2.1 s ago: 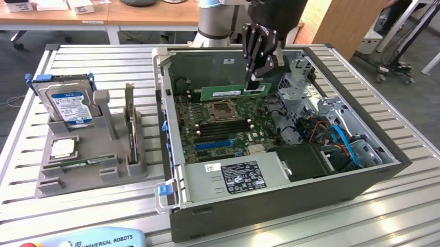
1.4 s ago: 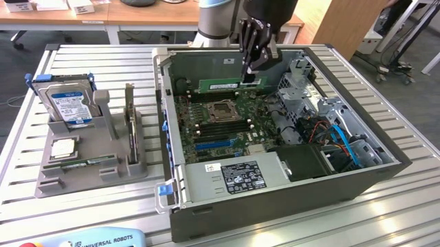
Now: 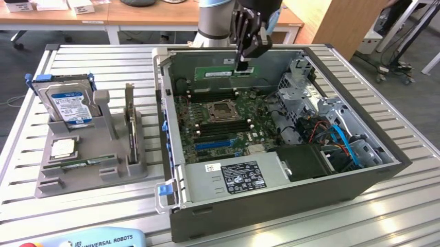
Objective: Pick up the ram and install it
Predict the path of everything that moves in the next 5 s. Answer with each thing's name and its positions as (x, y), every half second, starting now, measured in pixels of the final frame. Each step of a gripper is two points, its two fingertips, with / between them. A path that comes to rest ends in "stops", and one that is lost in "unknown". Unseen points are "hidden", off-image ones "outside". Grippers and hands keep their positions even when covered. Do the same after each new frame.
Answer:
green RAM stick: (226, 73) (226, 71) (225, 72) (225, 75) (224, 78) (224, 81) (224, 84) (223, 87) (226, 87) (228, 87) (230, 87)
gripper: (240, 69)/(240, 69) (238, 66)/(239, 67) (238, 67)/(238, 68) (238, 70)/(238, 71) (237, 74)/(237, 74) (237, 77)/(237, 78) (236, 81)/(236, 81) (236, 83)/(236, 84) (236, 83)/(236, 84) (238, 83)/(239, 84) (242, 83)/(242, 84)

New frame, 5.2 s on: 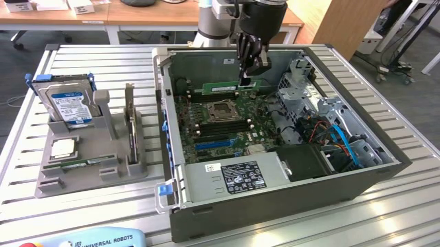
green RAM stick: (231, 87) (232, 87) (232, 87) (231, 88) (231, 89) (230, 91) (230, 93) (230, 95) (229, 97) (229, 99) (229, 102)
gripper: (243, 83)/(243, 84) (243, 83)/(243, 84) (243, 84)/(243, 84) (243, 84)/(243, 84) (243, 85)/(243, 86) (242, 87)/(242, 88) (241, 89)/(242, 90) (241, 92)/(241, 92) (240, 94)/(240, 95) (240, 96)/(240, 96) (239, 98)/(239, 98)

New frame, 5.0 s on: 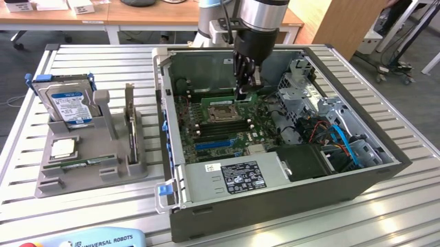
green RAM stick: (229, 102) (229, 103) (228, 105) (228, 106) (228, 108) (228, 108) (229, 108) (230, 108) stops
gripper: (239, 98)/(239, 98) (239, 100)/(239, 100) (238, 101)/(239, 102) (238, 103)/(238, 103) (237, 104)/(238, 105) (237, 104)/(238, 105) (239, 104)/(239, 105) (240, 104)/(240, 105) (240, 105)/(241, 106) stops

